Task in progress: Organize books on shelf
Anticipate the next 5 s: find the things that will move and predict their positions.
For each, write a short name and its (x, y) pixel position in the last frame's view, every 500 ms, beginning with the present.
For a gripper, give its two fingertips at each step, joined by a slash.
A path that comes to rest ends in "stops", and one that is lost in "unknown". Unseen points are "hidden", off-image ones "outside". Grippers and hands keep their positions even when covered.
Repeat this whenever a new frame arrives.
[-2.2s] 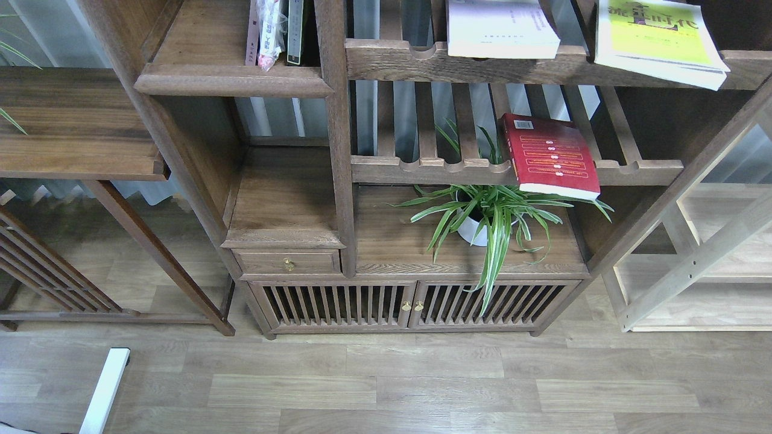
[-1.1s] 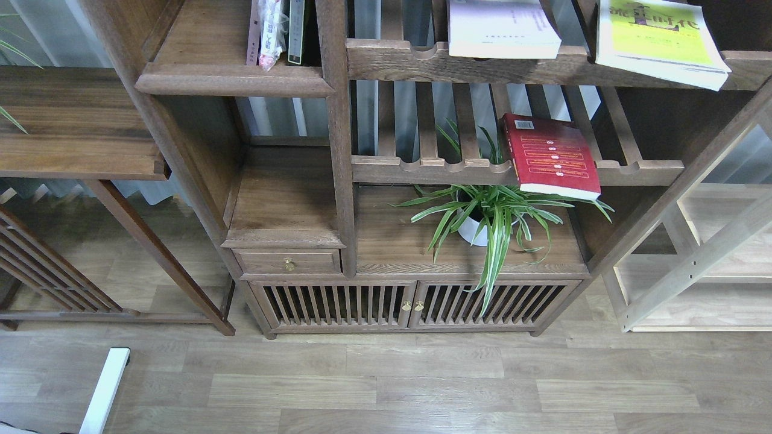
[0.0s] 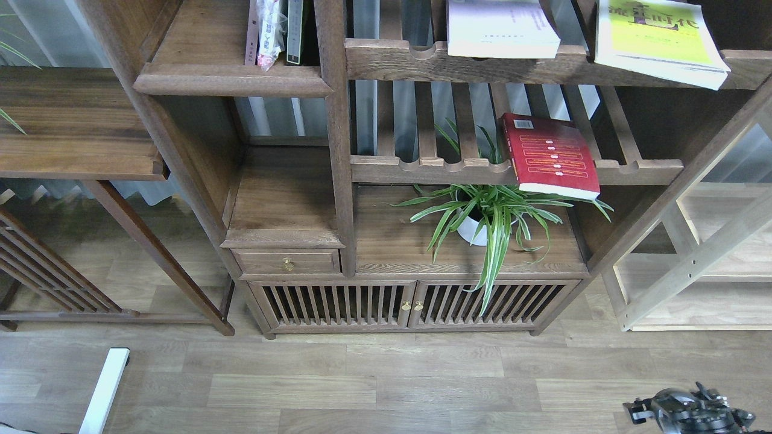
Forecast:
robot's left gripper: outside (74, 410)/outside (41, 345)/(50, 392) outside/(10, 328) outside outside (46, 208)/(55, 256) (60, 208)/(69, 255) (70, 203)/(78, 250) (70, 187)/(80, 234) (64, 158)/(79, 205)
robot's right gripper: (678, 374)/(698, 421) (699, 316)/(719, 360) (718, 268)/(733, 310) (726, 225)/(732, 267) outside outside outside outside outside outside outside

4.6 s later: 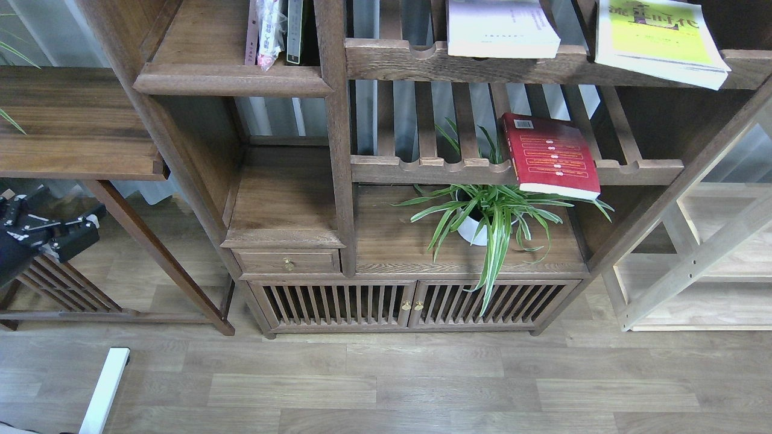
robot's left gripper: (72, 179)/(83, 226) (56, 155)/(71, 202) (75, 162)/(87, 207) (82, 165)/(94, 209) (86, 166)/(98, 210) (99, 167)/(110, 211) (102, 166)/(112, 210) (100, 166)/(110, 210) (98, 165)/(109, 208) stops
robot's right gripper: outside outside outside outside outside outside (736, 64)/outside (692, 45)/(734, 50) (647, 40)/(688, 40) (652, 18)/(680, 16) (670, 19)/(675, 18)

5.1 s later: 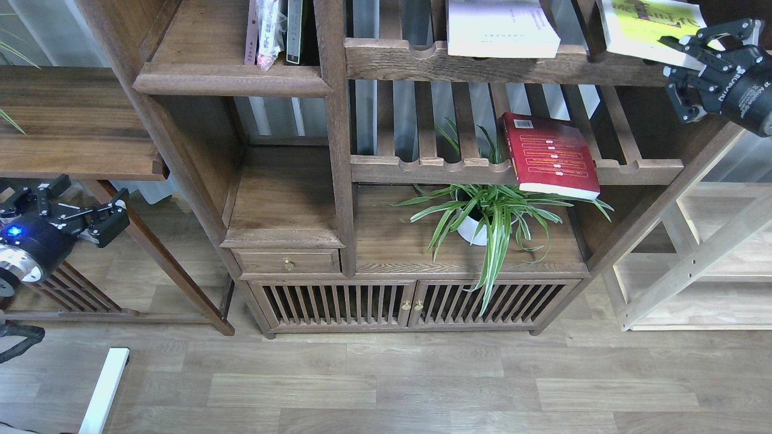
yellow and white paperback book: (657, 29) (707, 18) (752, 9) (760, 12) hidden hidden hidden (743, 265) (665, 279) (593, 295) (507, 307)
robot's left gripper: (92, 166)/(103, 209) (91, 167)/(102, 210) (90, 168)/(101, 211) (90, 169)/(100, 213) (90, 170)/(100, 213) (93, 173)/(103, 216) (121, 187)/(129, 229) (213, 208)/(211, 246) (361, 225)/(344, 257) (383, 247)/(358, 277) (380, 260)/(354, 290)
robot's right gripper: (674, 20)/(674, 20) (696, 9)/(696, 9) outside outside outside outside outside outside (695, 253)/(695, 253) (623, 270)/(623, 270) (532, 281)/(533, 281)

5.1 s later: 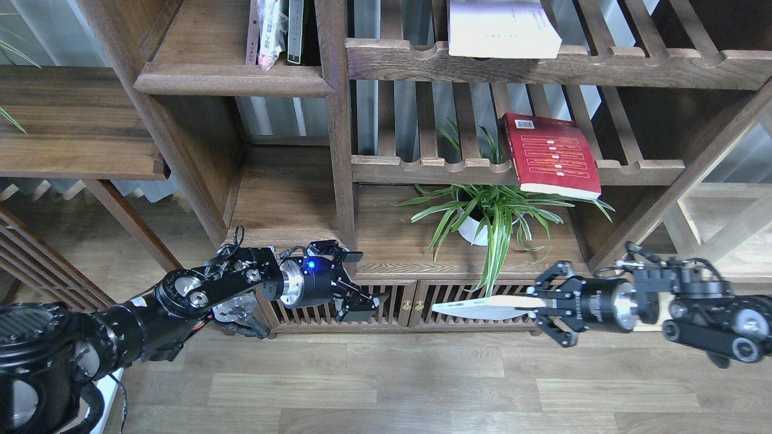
yellow and white paperback book: (492, 309) (444, 315) (426, 317) (410, 303) (395, 301) (386, 300) (387, 300) (400, 300) (422, 303) (423, 263) (356, 183)
robot's left gripper: (383, 263)/(357, 294) (392, 267)/(365, 296) (383, 292)/(350, 313) (380, 295)/(346, 315) (379, 299)/(347, 318) (372, 307)/(365, 311) (366, 308)/(366, 308) (381, 318)/(381, 318) (394, 322)/(394, 322) (414, 297)/(414, 297) (337, 202)/(337, 202)
robot's right gripper: (519, 281)/(519, 281) (472, 287)/(472, 287) (457, 289)/(457, 288) (437, 275)/(437, 275) (408, 275)/(409, 275) (390, 263)/(391, 263) (393, 264)/(394, 264) (399, 251)/(421, 253) (495, 236)/(520, 245) (633, 200)/(657, 224) (699, 218)/(727, 245)

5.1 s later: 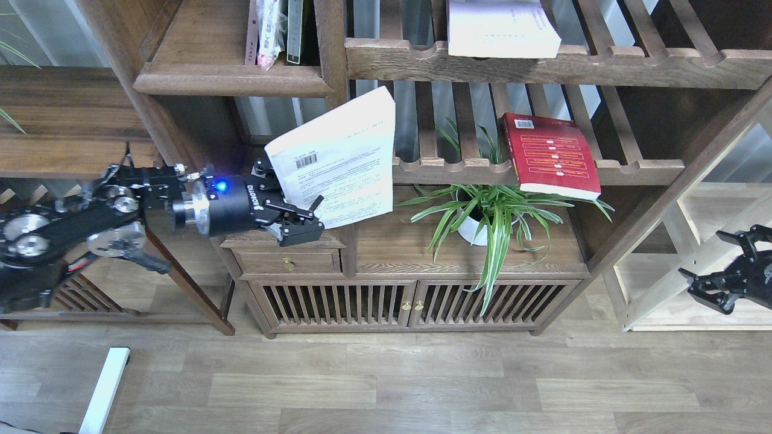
yellow and white paperback book: (337, 163) (265, 121) (168, 48) (132, 22) (116, 10) (122, 4) (162, 7) (187, 8) (195, 10) (194, 10) (223, 14)
robot's left gripper: (329, 196)/(329, 196) (277, 167)/(277, 167) (167, 72)/(167, 72) (131, 36)/(131, 36) (111, 13)/(111, 13) (120, 5)/(120, 5) outside outside outside outside outside
robot's right gripper: (703, 225)/(731, 252) (699, 226)/(729, 252) (684, 226)/(713, 250) (680, 227)/(709, 251) (682, 228)/(712, 252) (681, 229)/(711, 253) (682, 229)/(711, 253) (679, 231)/(709, 255) (684, 236)/(714, 259) (685, 237)/(716, 261) (692, 239)/(723, 263)

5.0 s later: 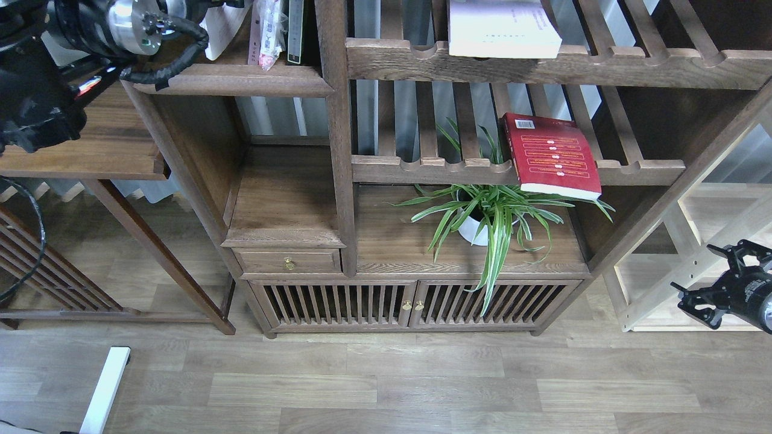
robot's left gripper: outside outside outside (226, 12)/(226, 12) (227, 7)/(228, 30) outside/(220, 33) outside/(232, 40) outside/(228, 45) (199, 23)/(196, 83) (212, 141)/(199, 189) (207, 212)/(187, 251)
robot's right gripper: (692, 239)/(723, 263) (690, 239)/(721, 263) (691, 239)/(722, 263) (692, 239)/(723, 263) (692, 241)/(723, 265) (692, 242)/(724, 266) (698, 243)/(730, 267) (697, 245)/(729, 269) (695, 246)/(727, 270) (699, 246)/(731, 270) (699, 216)/(734, 233)

